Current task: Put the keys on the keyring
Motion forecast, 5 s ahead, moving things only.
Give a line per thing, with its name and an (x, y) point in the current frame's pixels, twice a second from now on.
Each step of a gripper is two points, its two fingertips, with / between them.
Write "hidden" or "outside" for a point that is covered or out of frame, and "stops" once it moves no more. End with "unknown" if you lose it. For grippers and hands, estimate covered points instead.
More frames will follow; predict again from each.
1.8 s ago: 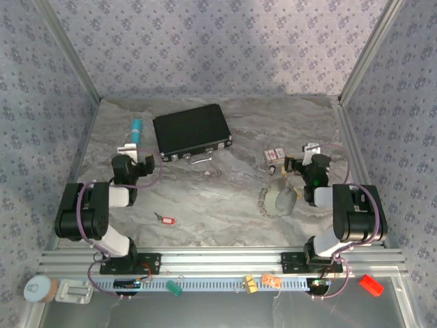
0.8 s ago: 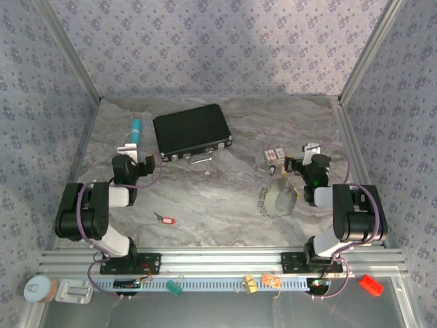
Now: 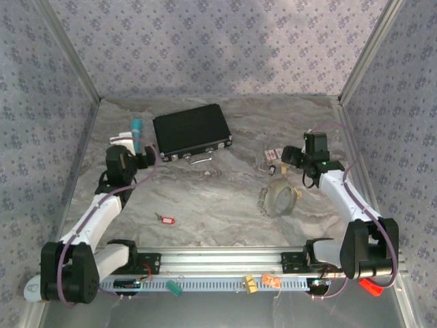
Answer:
metal keyring plate with tagged keys: (277, 196) (277, 196) (277, 196) (277, 196) (277, 196) (277, 196) (277, 196) (271, 194) (257, 188) (242, 181) (235, 177)
robot's left gripper: (125, 149)/(150, 145) (177, 161)/(199, 172) (230, 196)/(234, 209) (255, 204)/(256, 212) (262, 207)/(262, 214) (262, 210)/(262, 215) (263, 210)/(264, 214) (257, 207)/(257, 207) (239, 184)/(239, 184) (227, 178)/(227, 178) (222, 176)/(222, 176)
robot's right gripper: (287, 153)/(306, 159) (276, 190)/(289, 194) (278, 197)/(288, 203) (290, 192)/(300, 200) (292, 191)/(302, 199) (293, 192)/(303, 200) (294, 192)/(304, 200) (294, 186)/(304, 194) (267, 158)/(279, 154) (248, 171)/(259, 166) (246, 188)/(257, 186)

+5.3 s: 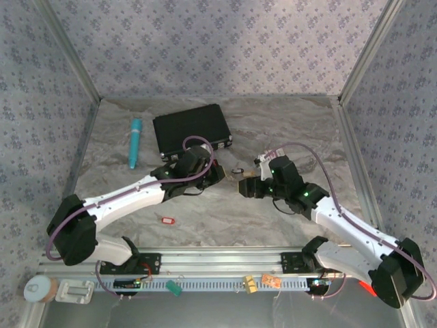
metal keyring plate with tagged keys: (234, 177) (234, 177) (233, 177) (232, 177) (231, 177) (231, 177) (231, 180) (231, 185) (231, 190) (227, 196) (224, 201)
robot's left gripper: (223, 173)/(223, 173) (224, 174)/(224, 174) (223, 173)/(223, 173) (223, 172)/(223, 172) (224, 172)/(224, 172) (224, 172)/(224, 172) (212, 172)/(223, 164) (186, 142)/(200, 147) (212, 168)/(216, 179) (220, 178)/(221, 187) (223, 185)/(223, 188)
robot's right gripper: (239, 185)/(249, 182) (241, 180)/(247, 179) (232, 191)/(240, 189) (228, 180)/(237, 179) (230, 174)/(235, 174) (232, 172)/(233, 172) (236, 169)/(236, 169) (241, 158)/(241, 158) (232, 176)/(232, 175) (226, 184)/(226, 184) (224, 186)/(224, 186)

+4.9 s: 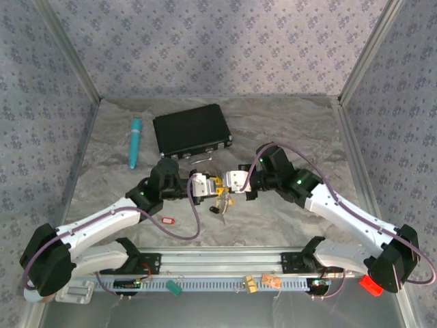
metal keyring plate with tagged keys: (223, 201) (225, 203) (226, 205) (226, 205) (225, 206) (225, 206) (224, 207) (222, 208) (220, 209) (218, 208) (217, 207)
robot's left gripper: (223, 185)/(224, 189) (223, 187)/(223, 187) (223, 191)/(223, 191) (223, 192)/(223, 192) (223, 192)/(223, 192) (222, 193)/(222, 193) (211, 187)/(215, 199) (215, 191)/(217, 200) (217, 194)/(217, 199) stops
robot's right gripper: (224, 185)/(224, 185) (224, 189)/(224, 183) (231, 190)/(231, 184) (228, 192)/(228, 187) (230, 195)/(230, 187) (226, 193)/(226, 193) (228, 193)/(228, 193) (223, 196)/(223, 196) (219, 197)/(219, 196) (224, 198)/(224, 191) (221, 197)/(221, 189)

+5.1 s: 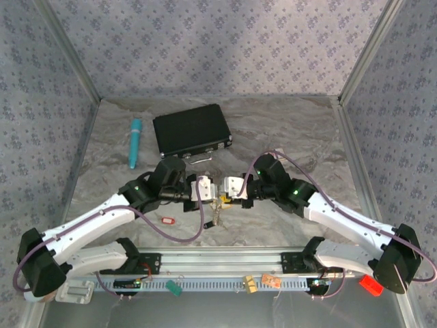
robot's left gripper: (217, 196)/(217, 196) (216, 195)/(216, 195) (208, 187)/(211, 197) (215, 190)/(216, 197) (217, 195)/(217, 195) (219, 199)/(219, 199) (218, 198)/(218, 198) (207, 188)/(210, 202) (211, 191)/(214, 202) (215, 192)/(217, 199) (217, 197)/(217, 197)
robot's right gripper: (221, 197)/(221, 190) (218, 194)/(218, 194) (224, 193)/(224, 193) (221, 193)/(221, 193) (220, 194)/(220, 194) (222, 199)/(222, 194) (221, 198)/(221, 198) (221, 198)/(221, 198) (221, 197)/(221, 197) (219, 199)/(219, 198) (219, 198)/(219, 195)

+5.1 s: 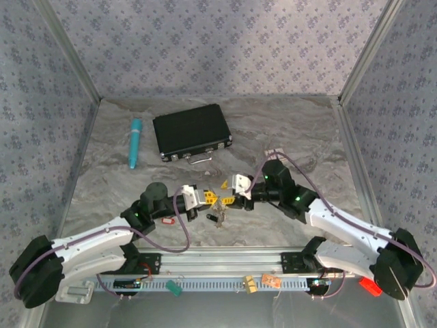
metal keyring plate with tagged keys: (218, 208) (218, 208) (216, 204) (185, 170) (171, 170) (170, 169) (170, 169) (174, 173) (179, 176) (190, 182) (202, 189)
key with red tag: (165, 219) (165, 219) (165, 219) (165, 219) (165, 219) hidden hidden hidden (208, 223) (222, 217) (239, 209)
robot's left gripper: (217, 198)/(217, 198) (218, 196)/(218, 196) (212, 187)/(212, 187) (177, 160)/(177, 160) (164, 161)/(164, 161) (160, 161)/(160, 161) (160, 161)/(160, 161) (159, 161)/(159, 161) (169, 164)/(169, 164) (200, 172)/(200, 172) (211, 178)/(211, 178)
robot's right gripper: (221, 199)/(222, 189) (235, 185)/(239, 175) (242, 171)/(249, 165) (227, 184)/(230, 179) (189, 221)/(189, 212) (162, 226)/(162, 216) (158, 221)/(159, 213) (160, 219)/(160, 219) (197, 219)/(197, 219) (237, 210)/(237, 210) (247, 200)/(247, 200)

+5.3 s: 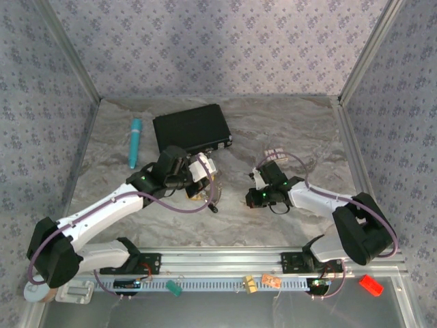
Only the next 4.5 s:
key with red tag: (249, 204) (251, 209) (253, 210) hidden hidden hidden hidden hidden hidden (258, 195)
robot's right gripper: (247, 202)/(248, 202) (248, 207)/(250, 207) (247, 209)/(253, 208) (248, 203)/(257, 204) (249, 208)/(256, 209) (250, 211)/(254, 212) (252, 211)/(252, 211) (251, 212)/(254, 212) (252, 211)/(252, 211) (255, 180)/(255, 180)

